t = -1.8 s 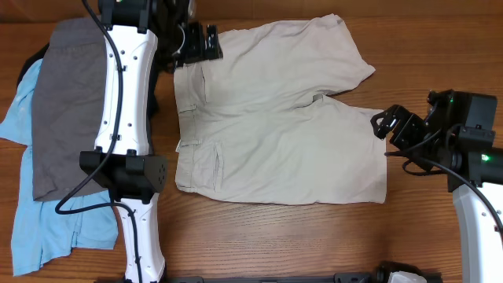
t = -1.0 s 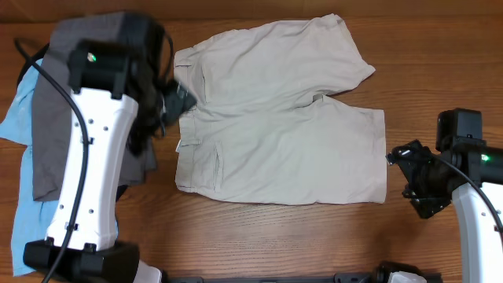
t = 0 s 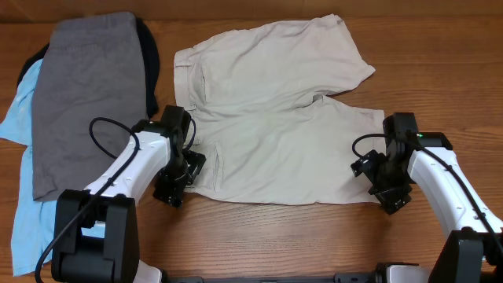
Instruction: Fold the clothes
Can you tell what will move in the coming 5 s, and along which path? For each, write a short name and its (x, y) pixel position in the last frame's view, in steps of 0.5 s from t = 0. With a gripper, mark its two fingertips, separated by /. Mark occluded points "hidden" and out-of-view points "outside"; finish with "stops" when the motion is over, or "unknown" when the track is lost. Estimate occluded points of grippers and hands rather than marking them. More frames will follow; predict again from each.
beige shorts: (279, 119) (279, 119) (280, 119) (280, 119) (280, 115) (280, 114) (284, 123) (285, 122) (277, 121) (266, 108) (258, 102)
robot's left gripper: (179, 204)/(196, 174) (192, 180)/(192, 179) (192, 180)/(192, 179) (192, 179)/(193, 178) (192, 179)/(193, 178) (186, 150)/(187, 150) (178, 160)/(179, 159) (174, 150)/(175, 150) (174, 120)/(175, 120) (163, 98)/(164, 97) (143, 81)/(172, 58)
robot's right gripper: (358, 177)/(381, 206) (360, 181)/(381, 207) (362, 180)/(377, 204) (361, 188)/(373, 207) (369, 198)/(370, 199) (399, 182)/(399, 182) (427, 174)/(428, 174) (403, 119)/(403, 119) (371, 96)/(371, 96) (351, 76)/(352, 76) (336, 59)/(366, 74)

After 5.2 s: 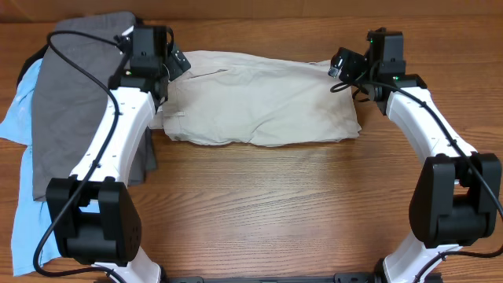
beige shorts: (255, 100) (255, 100) (255, 100) (255, 100) (278, 105) (287, 107) (287, 107) (287, 107) (291, 108) (285, 106) (260, 101)
robot's left gripper: (142, 79)/(175, 58) (151, 105)/(187, 92) (151, 105)/(187, 93) (153, 105)/(189, 93) (159, 104)/(196, 93) (164, 106)/(201, 95) (161, 110)/(195, 99) (164, 105)/(195, 99) (195, 109)/(217, 105) (223, 112)/(224, 112) (180, 91)/(182, 91)
robot's right gripper: (332, 61)/(363, 74) (333, 103)/(366, 116) (338, 121)/(362, 132) (351, 123)/(351, 123) (388, 134)/(388, 134) (382, 92)/(406, 106) (376, 98)/(377, 99) (370, 106)/(372, 107) (370, 107)/(372, 108) (370, 113)/(371, 113) (351, 117)/(351, 117)

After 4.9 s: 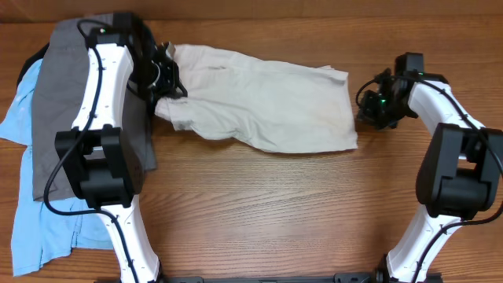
beige shorts: (259, 101) (270, 100) (281, 99) (293, 99) (307, 102) (316, 106) (321, 108) (317, 107) (308, 106) (307, 85) (367, 60)
robot's left gripper: (183, 95)/(185, 95) (179, 89)/(180, 89) (212, 87)/(213, 87) (267, 72)/(268, 72) (304, 82)/(305, 82) (286, 75)/(323, 83) (252, 74)/(289, 78) (243, 77)/(279, 83) (238, 78)/(275, 83) stops
robot's right gripper: (357, 118)/(357, 118) (325, 109)/(325, 109) (323, 115)/(323, 115) (323, 115)/(323, 115) (324, 111)/(324, 111) (372, 44)/(380, 52) (364, 75)/(387, 89) (352, 103)/(381, 118) (334, 103)/(354, 115) (327, 98)/(328, 98) (394, 78)/(394, 80)

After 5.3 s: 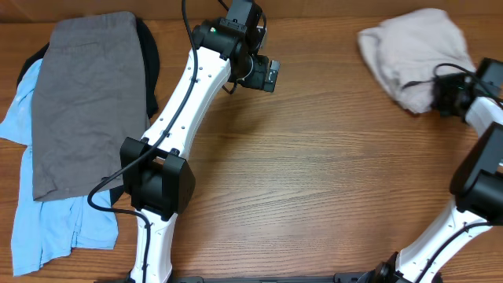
beige shorts: (418, 57) (446, 63) (441, 64) (436, 66) stops
robot's right gripper: (440, 88)/(440, 89) (459, 92)/(459, 95) (449, 91)/(449, 94) (444, 80)/(454, 111) (489, 55)/outside (380, 70)/(414, 84) (375, 62)/(412, 69) (364, 116)/(405, 110) (358, 157)/(397, 152) (364, 159)/(403, 158) (364, 159)/(404, 158)

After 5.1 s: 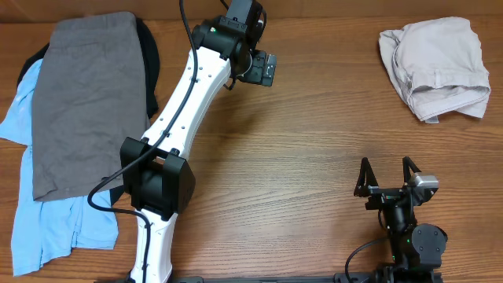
robot's left gripper: (231, 69)/(268, 75) (225, 69)/(262, 75) (191, 49)/(233, 64) (136, 120)/(181, 126) (128, 155)/(173, 158) (133, 165)/(175, 167) stops

